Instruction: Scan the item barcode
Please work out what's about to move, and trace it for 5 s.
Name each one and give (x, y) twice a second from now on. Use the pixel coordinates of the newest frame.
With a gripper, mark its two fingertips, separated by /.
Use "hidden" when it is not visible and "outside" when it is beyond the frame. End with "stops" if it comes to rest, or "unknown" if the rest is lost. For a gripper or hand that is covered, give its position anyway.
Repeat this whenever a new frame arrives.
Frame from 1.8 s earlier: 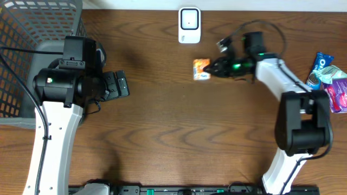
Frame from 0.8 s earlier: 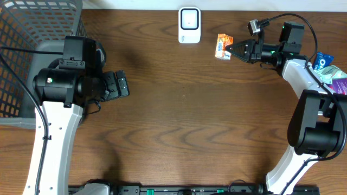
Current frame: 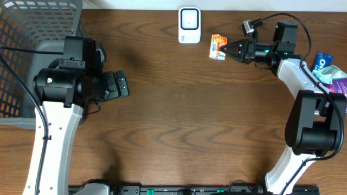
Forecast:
small orange and white packet: (218, 47) (192, 32) (200, 13) hidden (177, 8) (179, 16) hidden hidden hidden hidden hidden
right gripper: (220, 49)/(220, 47) (194, 35)/(195, 33) (199, 16)/(202, 14) (183, 2)/(187, 1) (176, 10)/(180, 8) (178, 18)/(182, 16) (225, 14)/(230, 12) (280, 19)/(285, 17) (323, 35)/(329, 33) (332, 48)/(339, 47) (290, 61)/(290, 75)

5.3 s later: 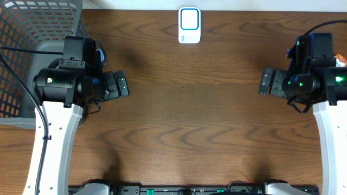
right gripper: (265, 69)/(260, 93) (263, 74)/(258, 97) (256, 87)/(252, 110) (250, 103)/(261, 115) (245, 113)/(278, 111) (244, 111)/(275, 108) (244, 111)/(276, 108) (244, 111)/(276, 108) (246, 111)/(278, 108) stops

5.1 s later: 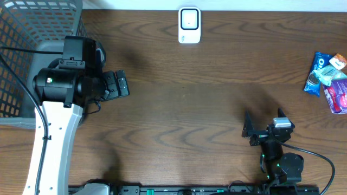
left gripper: (124, 73)/(128, 94) (123, 73)/(128, 94) (121, 77)/(126, 98) (102, 90)/(124, 102) (83, 104)/(122, 105) (83, 107)/(118, 107) (86, 107)/(116, 106) (86, 109)/(117, 108) stops

